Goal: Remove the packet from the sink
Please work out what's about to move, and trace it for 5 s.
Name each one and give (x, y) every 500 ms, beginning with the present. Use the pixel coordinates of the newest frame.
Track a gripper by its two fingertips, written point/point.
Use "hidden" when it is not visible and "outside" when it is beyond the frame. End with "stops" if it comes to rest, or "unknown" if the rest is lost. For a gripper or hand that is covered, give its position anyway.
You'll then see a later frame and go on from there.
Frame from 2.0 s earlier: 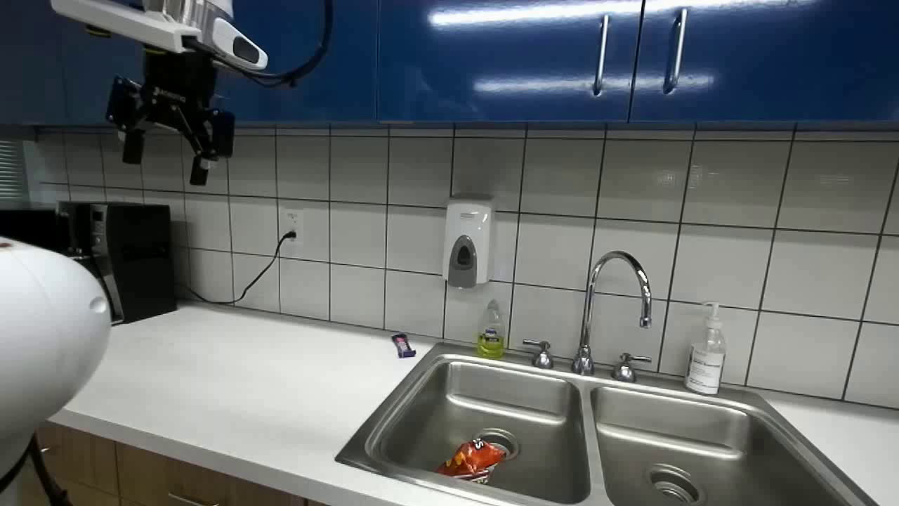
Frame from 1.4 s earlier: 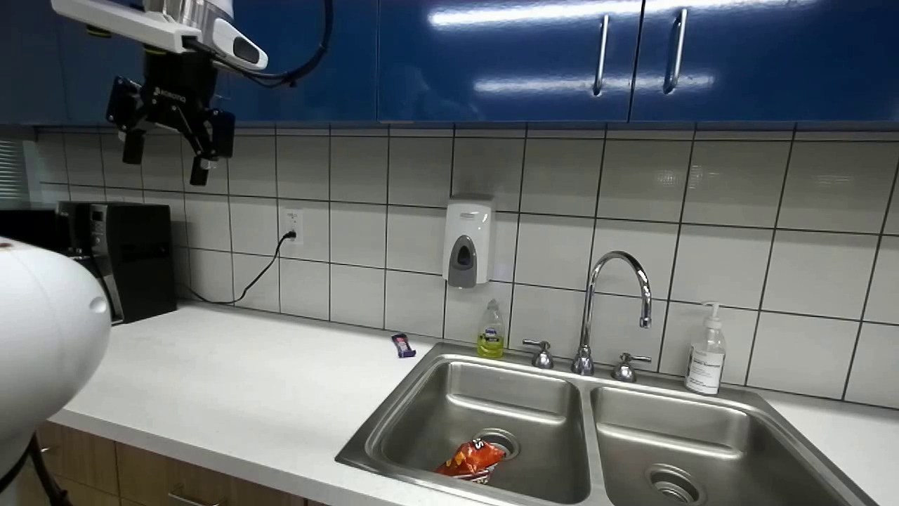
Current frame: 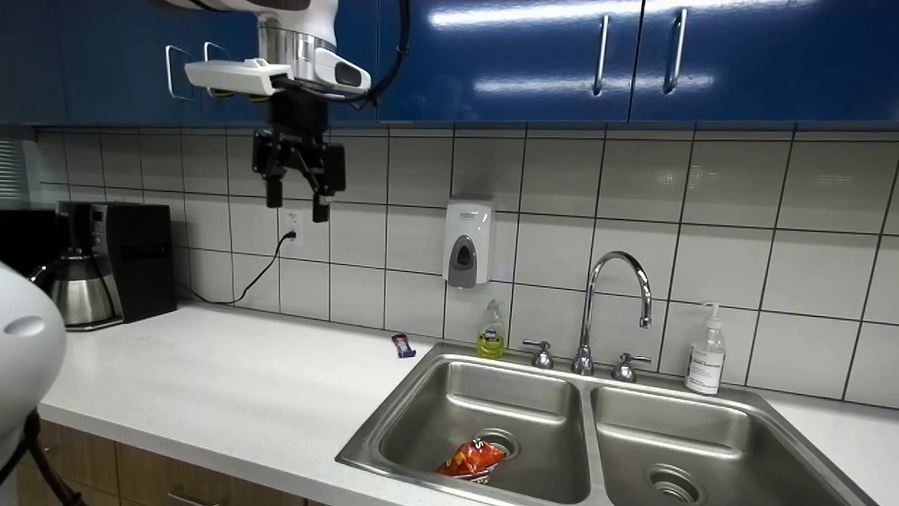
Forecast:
gripper: (323, 221)/(277, 209) (371, 264)/(330, 248) (413, 311)/(375, 291) (438, 351)/(401, 332) (462, 376)/(425, 357) (477, 397)/(442, 379) (483, 423)/(448, 405) (492, 442)/(457, 423) (494, 446)/(459, 427) (490, 448)/(455, 429) (489, 455)/(454, 436)

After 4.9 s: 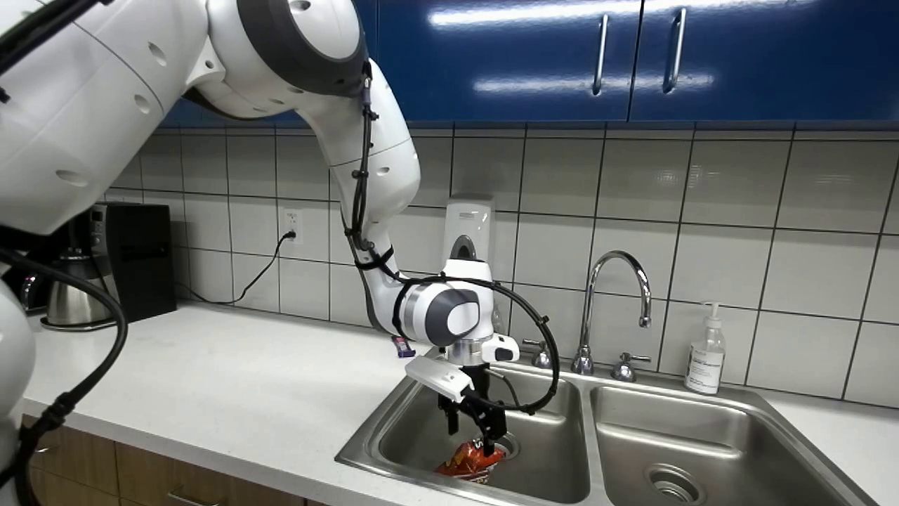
red chip packet: (472, 462) (472, 462) (472, 462) (472, 464) (472, 465) (471, 465) (471, 457) (469, 426) (447, 391) (390, 389) (334, 386)
gripper: (489, 453)/(454, 435) (483, 458)/(449, 440) (484, 454)/(451, 439) (486, 461)/(453, 445) (479, 463)/(461, 455) (473, 457)/(472, 457) (475, 455)/(474, 455) (474, 417)/(474, 416) (461, 377)/(460, 377) (416, 361)/(415, 360) (338, 366)/(337, 366)

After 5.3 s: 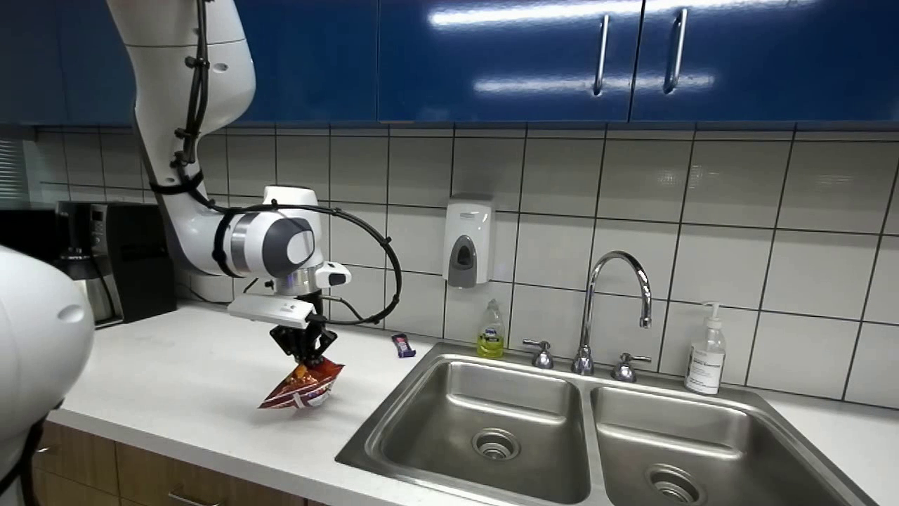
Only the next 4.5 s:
red chip packet: (303, 385) (296, 392) (289, 400) stops
gripper: (309, 373)/(308, 373) (290, 386)/(290, 386) (292, 389)/(291, 389) (305, 390)/(280, 387) (316, 378)/(275, 373) (324, 361)/(283, 356) (322, 354)/(282, 347) (316, 354)/(276, 346) (313, 361)/(271, 352) (312, 362)/(270, 353)

